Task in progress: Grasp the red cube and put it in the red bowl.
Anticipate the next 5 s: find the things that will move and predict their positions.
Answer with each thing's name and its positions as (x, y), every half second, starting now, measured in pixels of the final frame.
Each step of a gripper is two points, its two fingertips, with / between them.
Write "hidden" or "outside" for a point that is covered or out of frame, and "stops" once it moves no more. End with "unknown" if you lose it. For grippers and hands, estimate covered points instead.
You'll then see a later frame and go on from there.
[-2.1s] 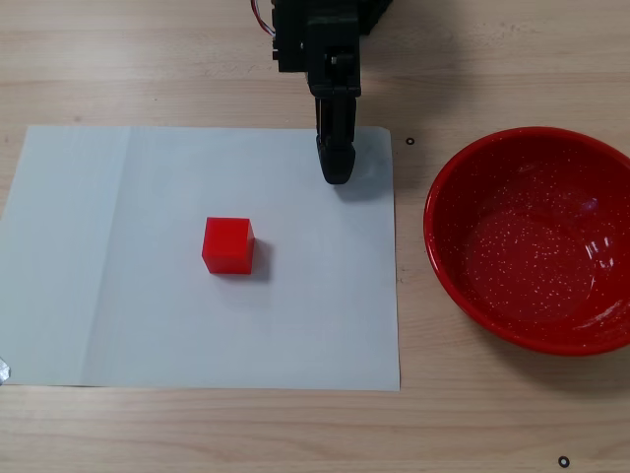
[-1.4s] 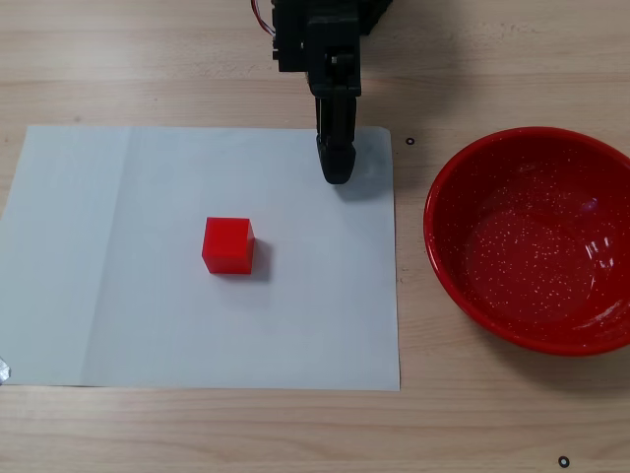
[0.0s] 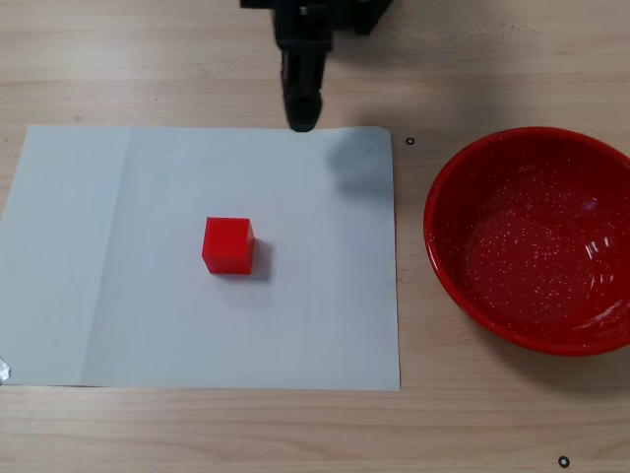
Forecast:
red cube: (228, 245) (228, 245) (228, 245) (228, 245) (228, 245) (228, 245) (228, 246) (227, 246) (219, 237) (258, 245) (366, 235)
black robot gripper: (302, 128)/(302, 123) (264, 158)/(265, 152) (237, 199)/(243, 186) (210, 266)/(232, 171) (205, 303)/(227, 186) (209, 321)/(228, 200) (216, 310)/(229, 208) (222, 293)/(230, 215) (216, 279)/(223, 207) (260, 285)/(259, 213) (380, 270)/(356, 205)

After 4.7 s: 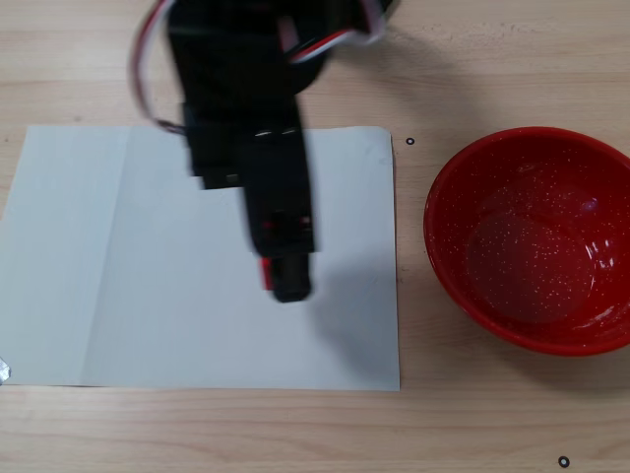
red cube: (285, 255) (419, 222) (553, 189) (552, 205) (543, 228) (541, 247) (536, 268) (532, 285) stops
black robot gripper: (291, 295)/(283, 223) (440, 253)/(405, 194) (588, 212)/(527, 165) (578, 233)/(523, 180) (566, 261)/(514, 204) (551, 247)/(508, 201) (522, 213)/(495, 185) (474, 181)/(462, 169) (368, 166)/(364, 158) (342, 182)/(339, 174) (344, 186)/(341, 179)

